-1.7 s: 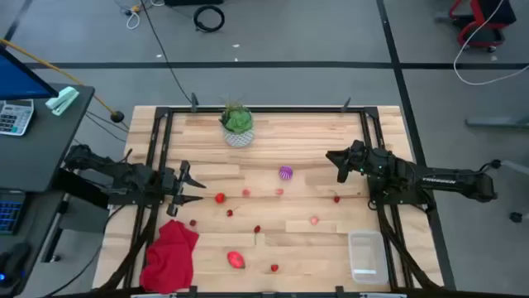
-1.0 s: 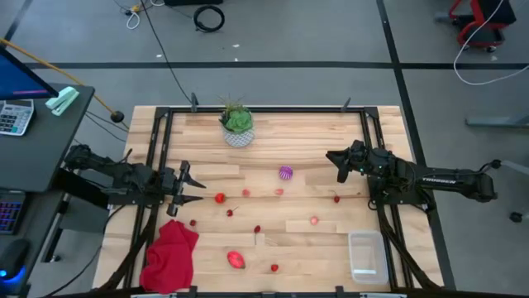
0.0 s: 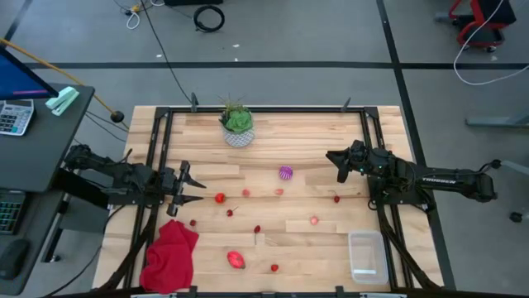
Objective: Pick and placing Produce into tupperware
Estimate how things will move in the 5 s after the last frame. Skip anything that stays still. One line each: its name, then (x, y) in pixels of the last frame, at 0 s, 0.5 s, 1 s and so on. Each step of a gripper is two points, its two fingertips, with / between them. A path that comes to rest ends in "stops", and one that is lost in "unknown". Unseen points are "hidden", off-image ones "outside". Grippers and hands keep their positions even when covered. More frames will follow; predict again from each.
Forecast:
robot's left gripper: (206, 188)/(203, 199) (206, 188)/(203, 198) (204, 185)/(202, 196) (203, 184)/(200, 195) (203, 162)/(204, 170) (201, 151)/(203, 159) (226, 174)/(230, 180) (218, 190)/(225, 196) (191, 218)/(201, 220) (190, 230)/(199, 230) (188, 232)/(198, 232)
robot's right gripper: (326, 155)/(327, 152) (326, 155)/(327, 152) (326, 155)/(327, 152) (326, 149)/(327, 146) (327, 146)/(328, 143) (326, 149)/(327, 146) (323, 161)/(324, 158) (323, 169)/(324, 166) (323, 169)/(324, 167) (324, 167)/(325, 164) (324, 160)/(325, 156)

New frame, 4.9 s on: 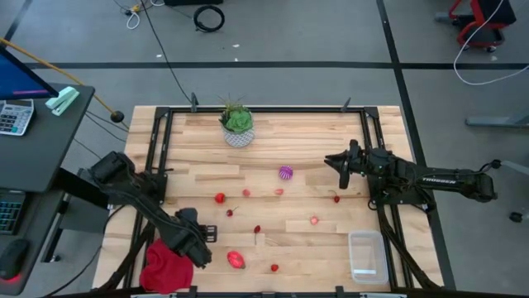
dark red cherry: hidden hidden hidden hidden hidden (284, 193) (326, 202) (350, 226) (358, 235) stops
robot's left gripper: (189, 233)/(198, 233) (188, 229)/(194, 229) (190, 228)/(194, 228) (196, 223)/(197, 223) (227, 207)/(227, 207) (292, 190)/(292, 190) (326, 201)/(326, 201) (348, 227)/(348, 227) (355, 238)/(355, 238) stops

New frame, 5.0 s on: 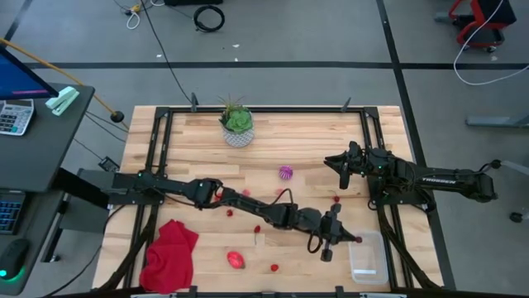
dark red cherry: (359, 239) (347, 214) (336, 188) (319, 166) (279, 163) (261, 163) (303, 170) (307, 164) (307, 166) stops
robot's left gripper: (356, 239)/(356, 239) (361, 219)/(361, 219) (354, 184)/(354, 185) (308, 163)/(308, 163) (247, 159)/(247, 159) (254, 166)/(254, 166) (296, 162)/(296, 162) (307, 168)/(307, 168) stops
robot's right gripper: (324, 162)/(325, 159) (323, 172)/(323, 169) (324, 180)/(323, 177) (326, 186)/(325, 184) (326, 190)/(325, 188) (323, 178)/(323, 176) (323, 166)/(324, 163) (323, 183)/(322, 179) (322, 182)/(322, 178) (322, 178)/(321, 174) (322, 177)/(322, 166)

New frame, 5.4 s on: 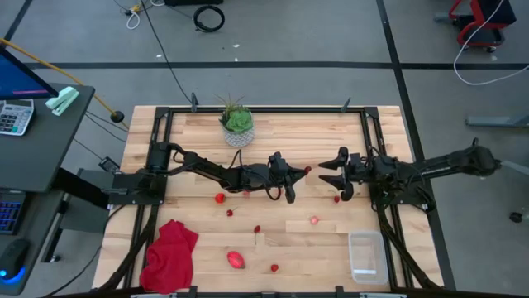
dark red cherry: (308, 169) (308, 171) (308, 174) (308, 174) (308, 174) (309, 174) hidden hidden hidden hidden (362, 251)
robot's left gripper: (308, 172)/(308, 172) (308, 175)/(308, 175) (308, 179)/(308, 179) (308, 178)/(308, 179) (307, 178)/(308, 179) (307, 178)/(308, 180) (307, 180)/(308, 183) stops
robot's right gripper: (318, 176)/(318, 166) (308, 178)/(308, 168) (298, 180)/(298, 171) (304, 178)/(304, 171) (304, 175)/(304, 172) (307, 173)/(307, 170) (322, 183)/(322, 181) (347, 226)/(346, 225) (367, 247)/(368, 244) (369, 253)/(370, 249) (360, 249)/(360, 244)

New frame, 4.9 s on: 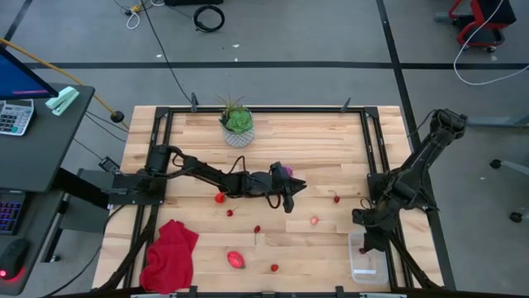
robot's right gripper: (364, 251)/(364, 247) (334, 222)/(334, 216) (332, 200)/(333, 192) (336, 197)/(340, 189) (338, 197)/(342, 189) (336, 195)/(339, 190) (340, 205)/(341, 201) (342, 220)/(343, 218) (356, 243)/(357, 241) (375, 247)/(377, 243) (366, 253)/(369, 247)

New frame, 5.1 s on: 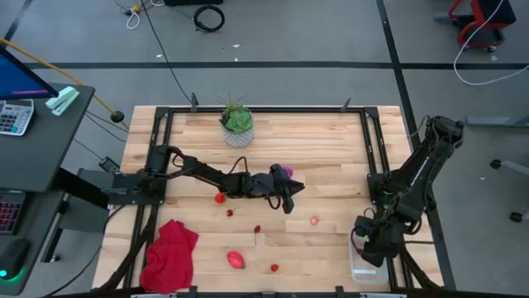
robot's left gripper: (303, 186)/(304, 188) (306, 181)/(307, 184) (298, 154)/(300, 158) (271, 136)/(274, 143) (265, 142)/(268, 149) (265, 142)/(268, 149) (262, 145)/(265, 151) (261, 145)/(264, 151) (261, 147)/(264, 153) (261, 148)/(264, 154) (262, 157)/(265, 163)
robot's right gripper: (366, 253)/(369, 246) (339, 243)/(339, 237) (299, 204)/(300, 195) (286, 185)/(290, 175) (285, 176)/(288, 164) (281, 176)/(284, 165) (282, 179)/(284, 169) (288, 186)/(291, 172) (288, 184)/(291, 173) (309, 191)/(313, 182) (357, 240)/(361, 231)

